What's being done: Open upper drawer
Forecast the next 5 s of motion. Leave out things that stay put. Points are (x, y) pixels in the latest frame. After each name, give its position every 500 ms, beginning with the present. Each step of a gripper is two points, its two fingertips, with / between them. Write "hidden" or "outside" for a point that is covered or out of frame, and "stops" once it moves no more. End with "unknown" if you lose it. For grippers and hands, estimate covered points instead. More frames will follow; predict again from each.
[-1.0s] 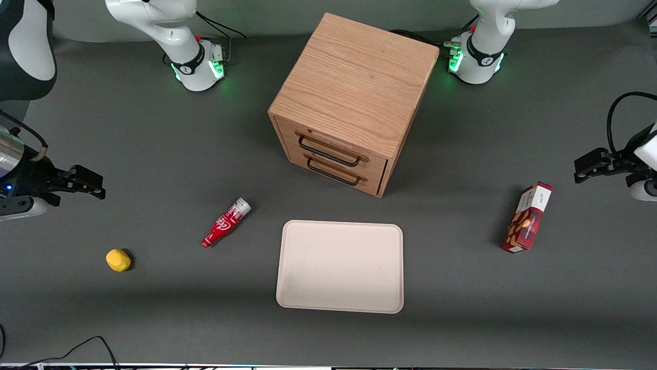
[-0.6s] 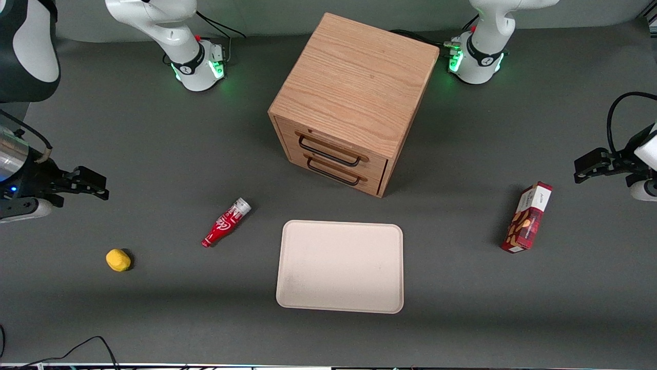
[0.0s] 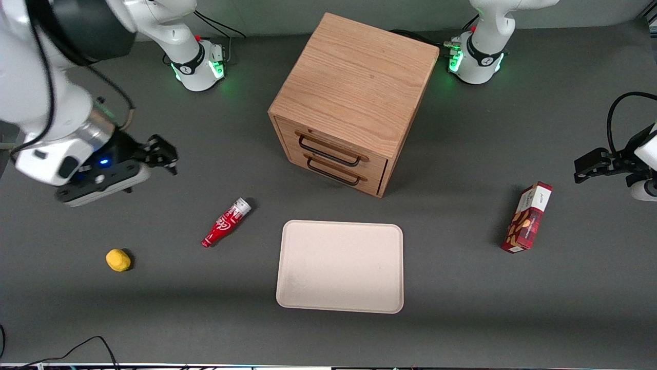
wooden upper drawer with black handle: (351, 106) (351, 106) (351, 106) (351, 106) (351, 106) (351, 106) (351, 106) (348, 111) (341, 126) (333, 141) (323, 162)
gripper: (133, 188)/(174, 171) (208, 170)/(244, 146) (263, 165)/(292, 138) (296, 176)/(316, 146) (307, 180)/(323, 149) (315, 182)/(328, 151) (318, 186)/(327, 154) (317, 192)/(324, 160) (306, 213)/(313, 181) (294, 229)/(303, 196) (276, 248)/(289, 215)

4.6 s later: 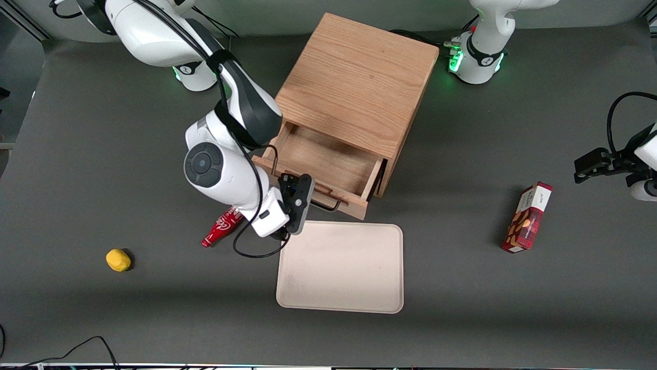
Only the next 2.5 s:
wooden upper drawer with black handle: (333, 143) (322, 164) (314, 182) (312, 185) stops
gripper: (292, 231)/(302, 198) (274, 251)/(287, 218) (256, 269)/(272, 235) (254, 270)/(273, 236) (182, 258)/(213, 226) (74, 222)/(118, 205)

